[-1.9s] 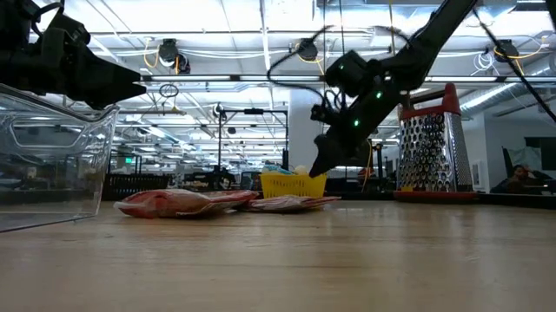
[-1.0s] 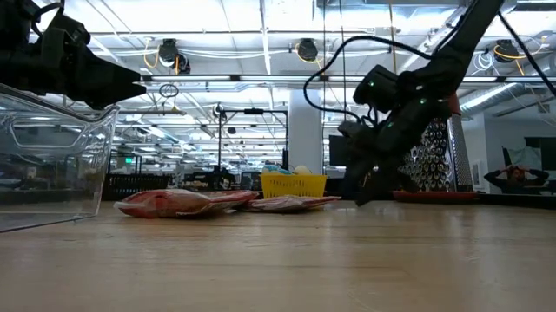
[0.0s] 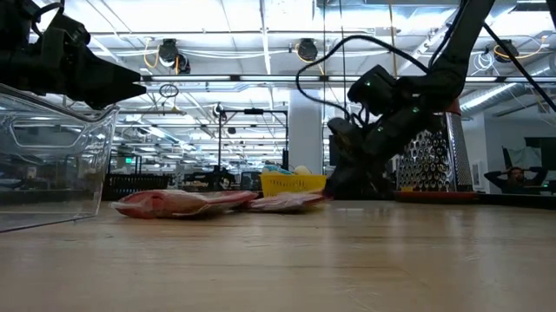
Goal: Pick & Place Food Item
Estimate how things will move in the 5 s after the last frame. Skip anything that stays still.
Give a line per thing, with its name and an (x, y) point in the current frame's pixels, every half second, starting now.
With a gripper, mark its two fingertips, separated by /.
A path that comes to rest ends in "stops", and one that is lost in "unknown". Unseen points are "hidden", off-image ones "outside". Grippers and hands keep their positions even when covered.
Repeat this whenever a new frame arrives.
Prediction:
red popcorn packet: (283, 203) (291, 168) (299, 132) (307, 97) (319, 76) (337, 52) (342, 60) (344, 54) (347, 51) (319, 42) (252, 19)
red popcorn packet: (209, 199) (204, 200) (200, 200) (195, 201) stops
robot's left gripper: (146, 90)/(141, 78) (146, 90)/(141, 78) (146, 89)/(141, 77) (146, 66)/(140, 38) (146, 74)/(143, 47) (176, 74)/(169, 49) (255, 53)/(248, 30) (318, 19)/outside (319, 13)/outside (316, 3)/(316, 2) outside
robot's right gripper: (332, 191)/(332, 192) (308, 104)/(308, 104) (319, 41)/(319, 41) (324, 28)/(324, 28) (336, 14)/(336, 14) outside outside outside outside outside outside/(369, 3)

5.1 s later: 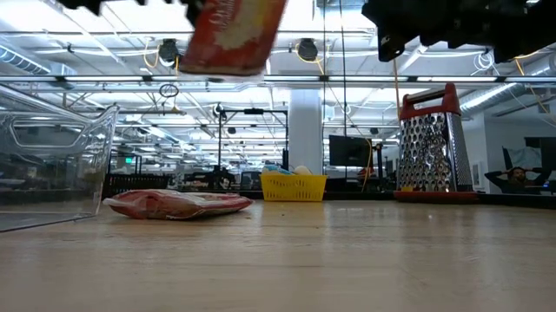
red popcorn packet: (238, 14) (10, 5) (17, 35) (17, 142) (24, 134) (25, 151) (25, 180) (24, 198) stops
robot's left gripper: outside outside outside (17, 123)/(17, 123) (38, 101)/(44, 78) (67, 56)/(60, 3) (140, 13)/outside (164, 21)/outside (188, 119)/(191, 116) (193, 179)/(188, 186) (183, 205)/(177, 213)
robot's right gripper: (372, 1)/(365, 8) (363, 12)/(358, 18) (363, 12)/(358, 18) (364, 12)/(358, 18) (364, 13)/(358, 20) (364, 13)/(358, 20) (363, 9)/(357, 15) (332, 36)/(331, 41) (329, 47)/(328, 51) (329, 51)/(328, 55) (329, 54)/(329, 58)

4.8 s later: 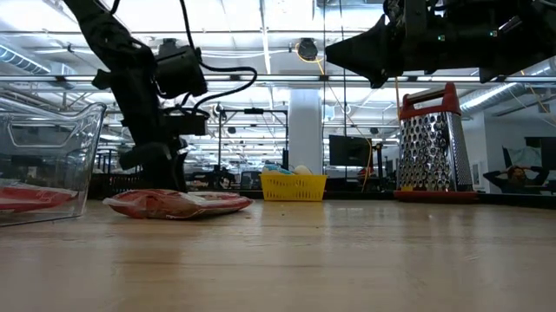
red popcorn packet: (24, 198) (24, 198) (24, 198) (24, 198) (24, 198) (24, 198) (27, 198) (33, 199) (38, 201) stops
red popcorn packet: (195, 201) (186, 184) (176, 166) (128, 101) (71, 24) (32, 21) (18, 39) (28, 62) (33, 88) (38, 109) (39, 125)
clear plastic bin: (36, 160) (36, 160) (36, 160) (36, 160) (36, 160) (36, 160) (40, 160) (47, 159) (51, 155) stops
robot's left gripper: (186, 195)/(179, 203) (183, 206)/(180, 210) (165, 162)/(165, 162) (145, 58)/(145, 58) outside outside outside outside outside outside (15, 54)/outside

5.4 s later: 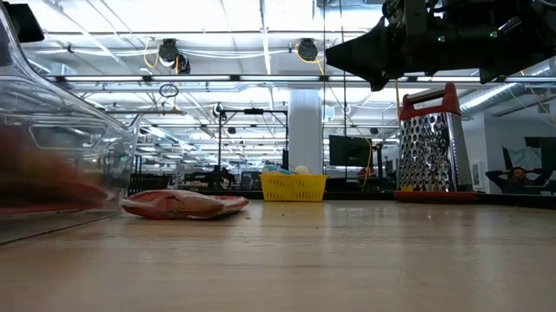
red popcorn packet: (42, 202) (42, 204) (42, 205) (36, 205) (27, 204) stops
red popcorn packet: (30, 173) (33, 182) (35, 187) (31, 189) (24, 191) stops
red popcorn packet: (184, 205) (184, 205) (184, 205) (183, 205) (179, 205) (177, 204) (188, 188) (201, 145) (124, 62) (88, 83) (51, 104)
clear plastic bin: (54, 153) (54, 153) (54, 153) (50, 154) (43, 156) stops
robot's left gripper: (14, 60)/outside outside (168, 39)/(161, 13) (200, 147)/(192, 137) (198, 198)/(188, 200) (194, 199)/(188, 200) (204, 184)/(204, 184) (210, 125)/(210, 125) (144, 46)/(144, 46) outside outside

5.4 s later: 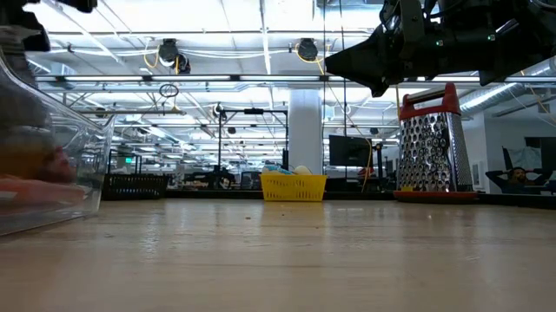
red popcorn packet: (22, 121) (23, 148) (24, 175) stops
robot's left gripper: outside outside (64, 40)/(42, 12) outside (121, 6)/outside (123, 44)/(114, 35) (135, 64)/(126, 56) (141, 78)/(132, 69) (143, 82)/(135, 73) (145, 85)/(138, 78) (145, 85)/(138, 78)
robot's right gripper: (329, 64)/(329, 68) (330, 65)/(329, 69) (330, 65)/(329, 69) (330, 65)/(329, 69) (335, 59)/(334, 63) (369, 51)/(368, 53) (396, 60)/(396, 60) (400, 75)/(400, 75) (415, 85)/(415, 85) (426, 104)/(426, 104) (426, 114)/(426, 114)

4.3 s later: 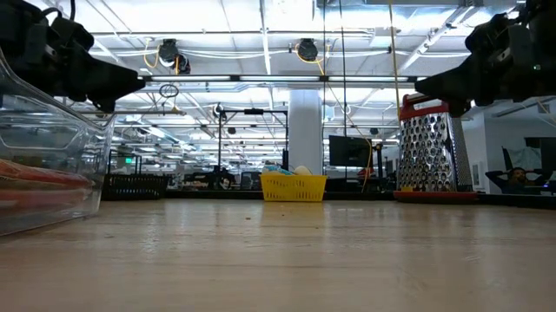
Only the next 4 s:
robot's right gripper: (421, 100)/(421, 100) (426, 115)/(426, 115) stops

